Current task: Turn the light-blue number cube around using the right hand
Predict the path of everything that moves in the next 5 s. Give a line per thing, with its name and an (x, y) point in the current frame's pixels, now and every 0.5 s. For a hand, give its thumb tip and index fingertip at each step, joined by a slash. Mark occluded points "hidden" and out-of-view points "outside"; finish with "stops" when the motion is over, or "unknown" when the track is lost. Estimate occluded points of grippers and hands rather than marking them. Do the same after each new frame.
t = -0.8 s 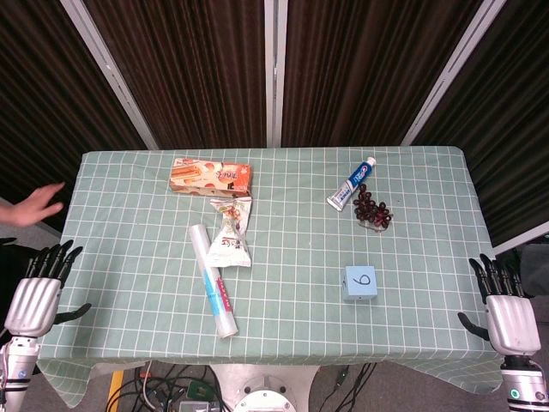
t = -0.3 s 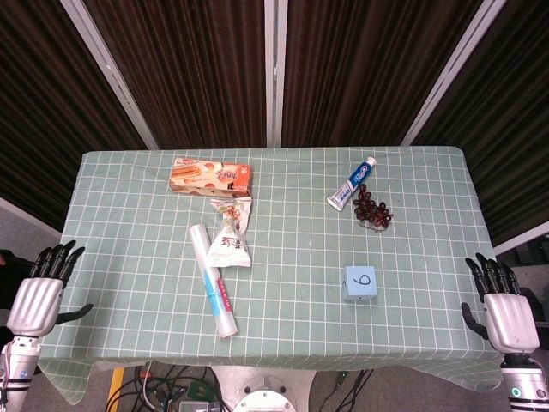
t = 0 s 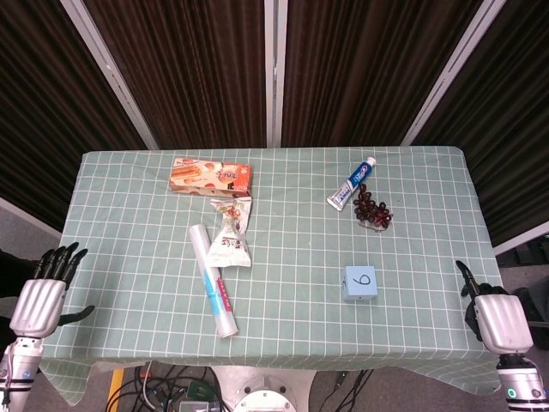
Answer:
light-blue number cube: (359, 283) (359, 283) (359, 283) (349, 283) (339, 284) (332, 281) (329, 273) (331, 264) (336, 259) stops
left robot hand: (93, 307)/(87, 250) (94, 306)/(88, 250) (91, 306)/(83, 250) (88, 306)/(80, 249) (85, 306)/(76, 249) (82, 306)/(73, 249) (80, 306)/(70, 248) stops
right robot hand: (472, 303)/(457, 262) (452, 317)/(431, 285) (413, 313)/(388, 288) (392, 315)/(365, 293) (370, 315)/(341, 297) (354, 309)/(325, 292) (345, 295)/(318, 280) (341, 280)/(317, 265) (343, 271)/(321, 253) (344, 264)/(321, 244) (363, 258)/(341, 229)

